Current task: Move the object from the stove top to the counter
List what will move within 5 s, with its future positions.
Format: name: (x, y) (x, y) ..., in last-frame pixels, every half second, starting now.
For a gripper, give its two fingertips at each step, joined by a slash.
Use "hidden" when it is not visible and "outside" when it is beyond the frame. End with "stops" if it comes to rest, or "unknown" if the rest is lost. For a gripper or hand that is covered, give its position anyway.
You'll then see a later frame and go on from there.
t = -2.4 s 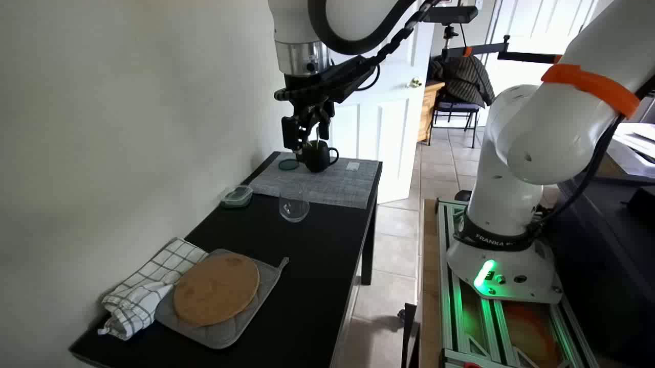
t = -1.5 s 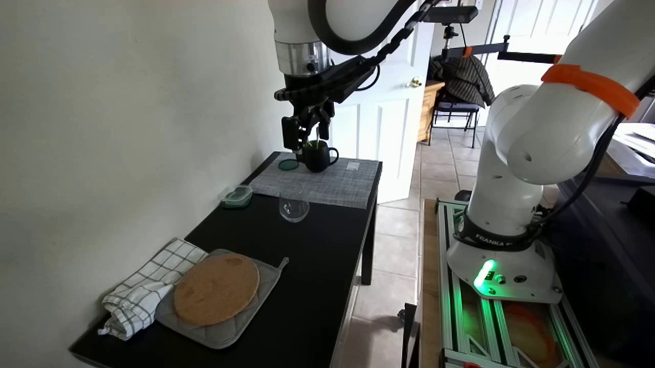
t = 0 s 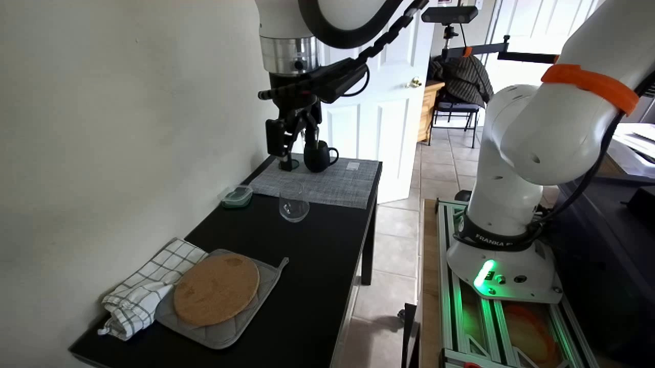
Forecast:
gripper: (309, 147)/(288, 169) (236, 184)/(201, 215) (172, 224)/(109, 279) (166, 239)/(89, 314) outside outside outside outside outside outside outside

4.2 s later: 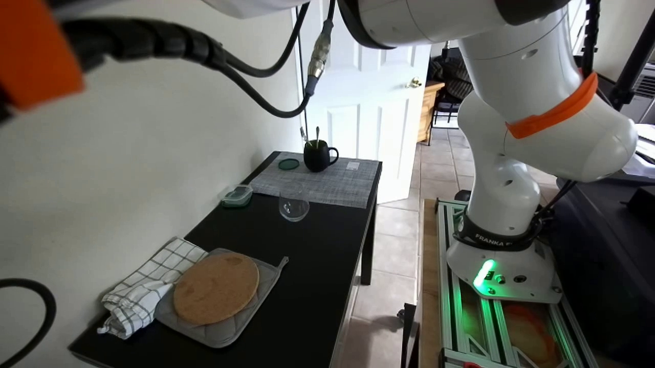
open yellow can with peeled foil lid: hidden hidden hidden hidden hidden (80, 257) (128, 223) (185, 216) (222, 214) (231, 210) (241, 205)
gripper: outside outside outside outside outside (110, 207)/(103, 214) (142, 189)/(136, 195) (208, 191)/(204, 195) (230, 195)/(226, 198) (223, 201)/(219, 203) (258, 193)/(254, 195)

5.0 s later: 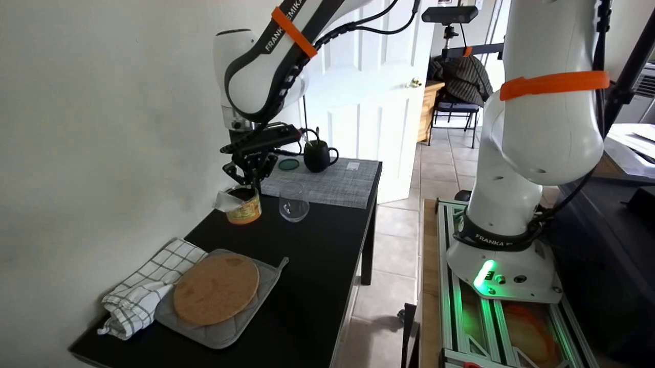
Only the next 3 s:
open yellow can with peeled foil lid: (241, 205) (244, 215) (246, 224) stops
gripper: (258, 193)/(254, 195) (256, 195)/(252, 196) (263, 211)/(260, 213) (259, 216)/(256, 218) (260, 214)/(256, 215) (260, 213)/(254, 215) (258, 189)/(235, 198)

